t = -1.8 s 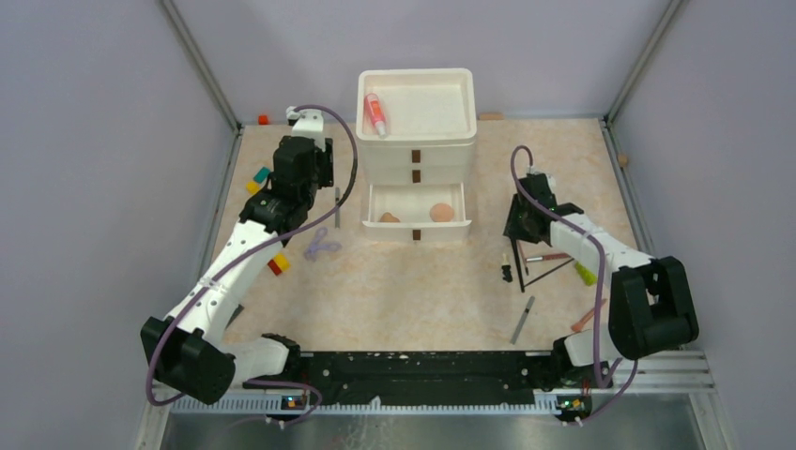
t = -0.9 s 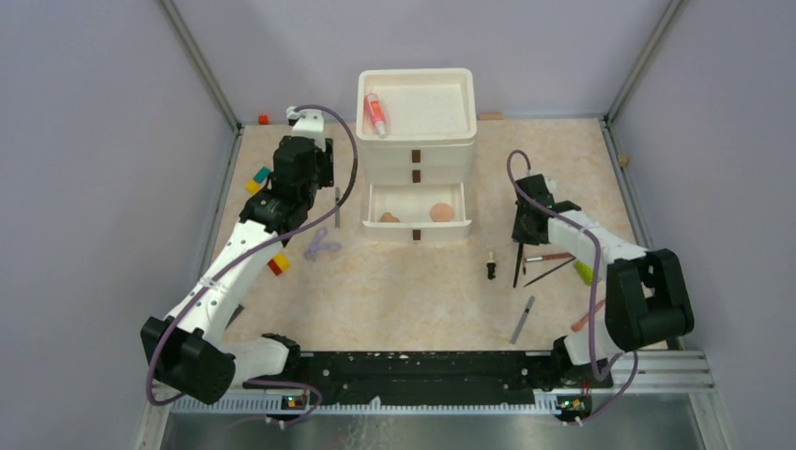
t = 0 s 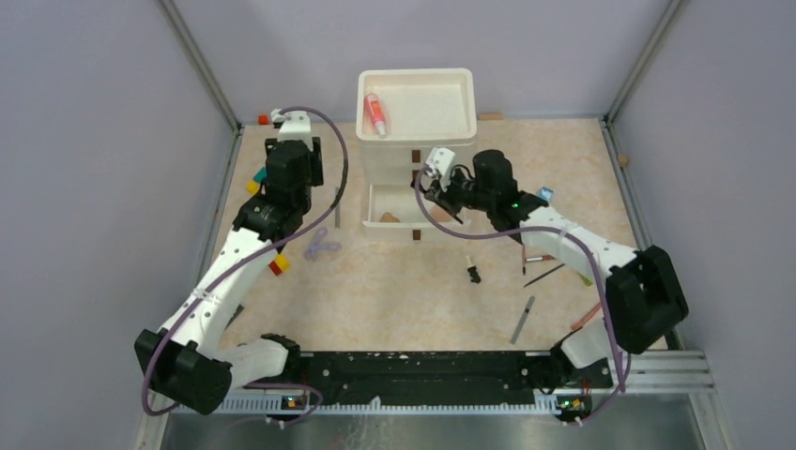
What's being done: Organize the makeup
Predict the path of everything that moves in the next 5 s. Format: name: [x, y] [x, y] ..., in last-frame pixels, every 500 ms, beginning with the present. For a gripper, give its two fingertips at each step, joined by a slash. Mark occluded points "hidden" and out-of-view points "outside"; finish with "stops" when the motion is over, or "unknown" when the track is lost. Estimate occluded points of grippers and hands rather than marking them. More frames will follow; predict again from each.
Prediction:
large black makeup brush: [439, 201] [426, 198] [423, 191] stops
thin pink brush with dark tip: [524, 254] [524, 254] [524, 254] [524, 254] [524, 254] [524, 254] [520, 254] [515, 249] [484, 228] hidden [391, 211]
robot's left gripper: [286, 161]/[310, 160] [257, 164]/[294, 157] [260, 163]/[298, 156] [265, 163]/[304, 158] [271, 164]/[312, 161] stops
robot's right gripper: [425, 194]/[426, 193] [410, 193]/[413, 180] [439, 167]/[457, 157] [517, 206]/[549, 219] [513, 237]/[537, 245] [515, 244]/[528, 248] [517, 243]/[525, 246] [517, 241]/[518, 241] [500, 202]/[500, 202] [421, 186]/[421, 186] [410, 188]/[412, 181]

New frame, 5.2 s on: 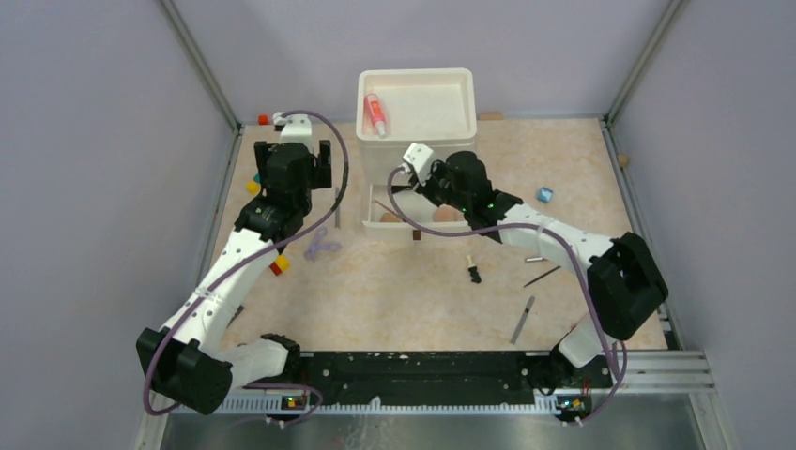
grey makeup pencil: [337, 208] [337, 208] [337, 208] [334, 208] [332, 207] hidden hidden hidden hidden hidden [415, 193]
robot's left gripper: [276, 164]/[317, 163] [289, 173]/[327, 168] [319, 209]/[347, 203] [322, 214]/[340, 210] [333, 205]/[334, 205] [326, 196]/[326, 196] [368, 166]/[368, 166] [417, 187]/[417, 187] [420, 196]/[424, 208] [417, 181]/[434, 211] [409, 182]/[435, 204]
robot's right gripper: [416, 182]/[421, 176] [446, 197]/[454, 194] [445, 219]/[453, 217] [447, 224]/[455, 222] [448, 227]/[456, 224] [455, 223]/[463, 220] [472, 216]/[481, 215] [492, 213]/[502, 211] [493, 213]/[515, 213] [497, 146]/[520, 164] [498, 143]/[516, 163]

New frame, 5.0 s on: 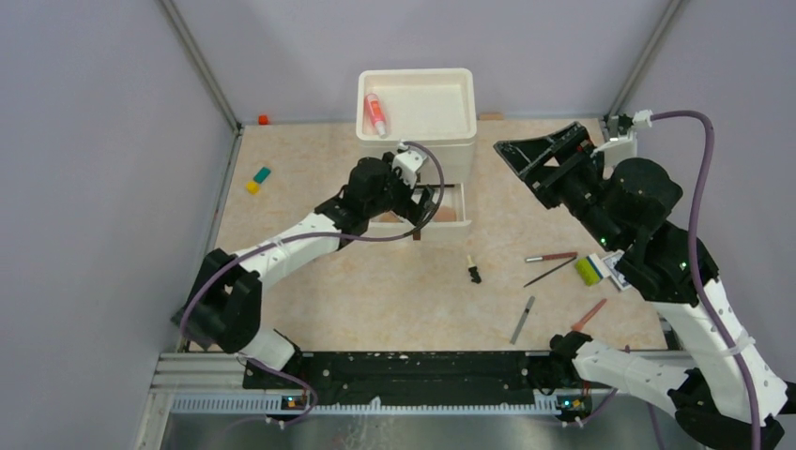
purple eyelash curler: hidden hidden hidden [321, 245] [321, 245] [321, 245] [321, 243] [320, 241] [332, 231] [367, 209] [399, 198]
robot's left gripper: [409, 182]/[435, 204] [380, 186]/[413, 198] [330, 220]/[367, 216] [291, 233]/[325, 219] [293, 235]/[324, 224] [301, 235]/[327, 228] [306, 237]/[325, 233] [312, 238]/[317, 237] [314, 230]/[315, 230] [359, 191]/[360, 191] [389, 184]/[393, 186]
robot's right gripper: [498, 143]/[516, 163] [494, 149]/[515, 169] [495, 198]/[528, 210] [481, 228]/[517, 233] [470, 242]/[505, 241] stops

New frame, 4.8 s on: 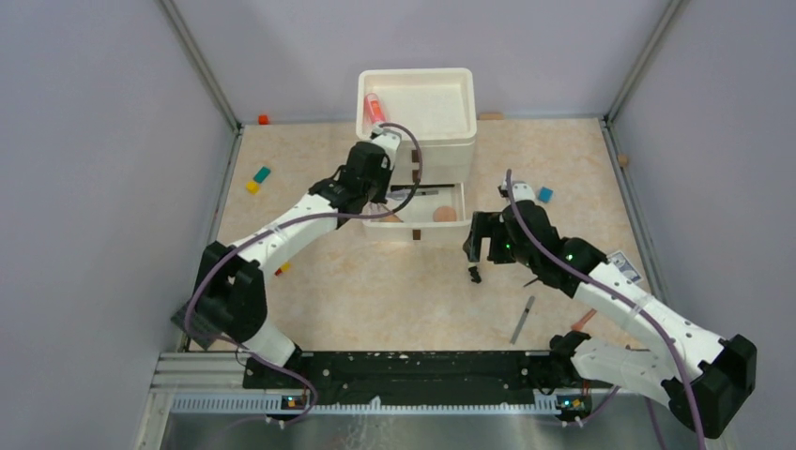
purple eyelash curler: [393, 196] [410, 200] stops
orange teardrop sponge: [389, 219] [391, 205] hidden hidden hidden [388, 199] stops
robot's left gripper: [381, 185]/[382, 186] [392, 173]/[406, 182] [403, 179]/[430, 197] [375, 174]/[410, 185] [370, 195]/[404, 208] [360, 195]/[392, 214] stops
robot's right gripper: [466, 245]/[499, 243] [467, 245]/[501, 243] [477, 239]/[513, 242] [488, 240]/[525, 247] [520, 249]/[551, 269] [526, 259]/[549, 278] [538, 263]/[552, 277] [545, 269]/[555, 279] [545, 270]/[552, 277] [545, 267]/[552, 274] [550, 270]/[551, 271]

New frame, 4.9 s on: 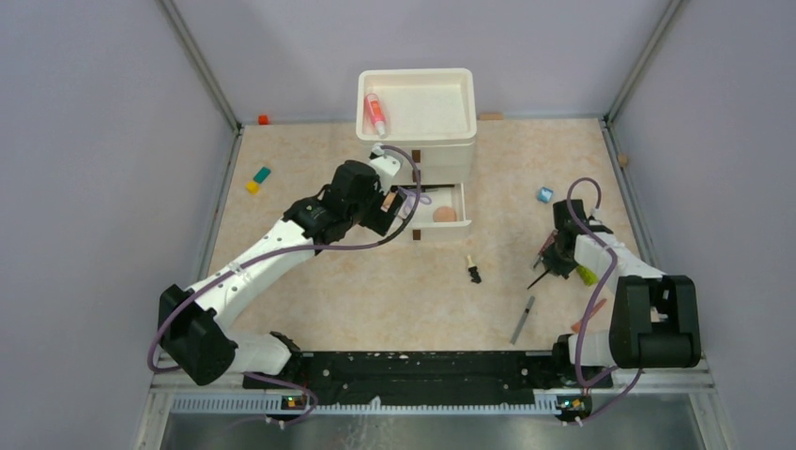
thin black liner brush: [550, 269] [523, 244] [496, 220] [452, 203] [427, 207] [417, 221] stops
red lip gloss with silver cap: [546, 247] [532, 240] [519, 233] stops
grey makeup pencil: [522, 319] [522, 319] [522, 319] [522, 319] [522, 319] [522, 319] [522, 319] [522, 319] [522, 319] [518, 317] [508, 295]
robot's left gripper: [358, 196]/[389, 215] [358, 196]/[389, 216] [348, 194]/[380, 211] [311, 189]/[348, 196] [303, 188]/[341, 193] stops
robot's right gripper: [550, 270]/[551, 271] [556, 268]/[556, 269] [512, 220]/[512, 220] [446, 202]/[446, 201] [422, 197]/[422, 196] [422, 200]/[426, 188] [469, 194]/[496, 194] [505, 270]/[530, 288] [513, 306]/[533, 322] [515, 311]/[523, 317] [518, 312]/[519, 313]

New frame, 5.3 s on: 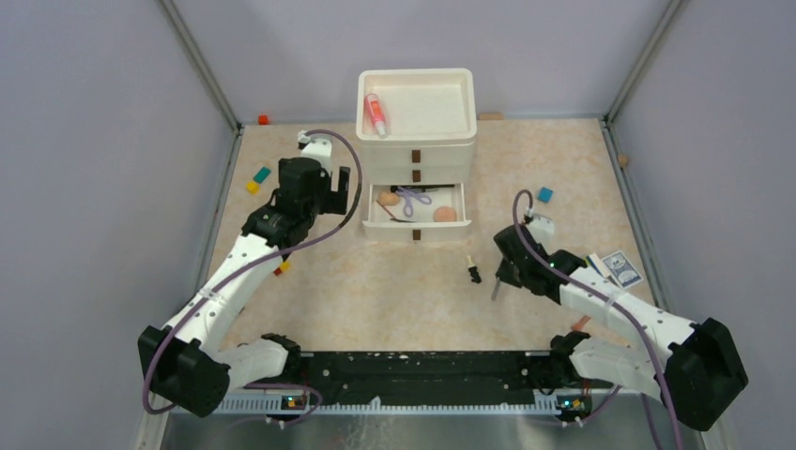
grey makeup pencil: [501, 276] [435, 204] [429, 209] stops
coral makeup brush: [588, 316] [588, 316] [588, 316] [588, 316] [588, 316] [588, 316] [588, 315] [587, 311] [586, 306] [562, 284] [544, 270]
lime green, blue and white block: [591, 270] hidden hidden [591, 270] [591, 270] [591, 270] [591, 270] hidden hidden hidden [573, 225]
robot's left gripper: [302, 187]/[340, 192] [287, 189]/[326, 190] [284, 187]/[323, 188] [282, 186]/[322, 186] [285, 187]/[324, 187] [303, 188]/[340, 191] [316, 184]/[352, 189] [319, 185]/[355, 189] [320, 186]/[355, 190] [313, 185]/[350, 189] [306, 184]/[343, 188]
robot's right gripper: [502, 271]/[504, 271] [427, 199]/[428, 198] [419, 198]/[421, 185] [439, 168]/[469, 159] [538, 199]/[571, 220] [591, 252]/[612, 285] [583, 275]/[600, 308] [577, 284]/[593, 314] [579, 281]/[590, 302] [577, 278]/[578, 279] [544, 246]/[544, 247]

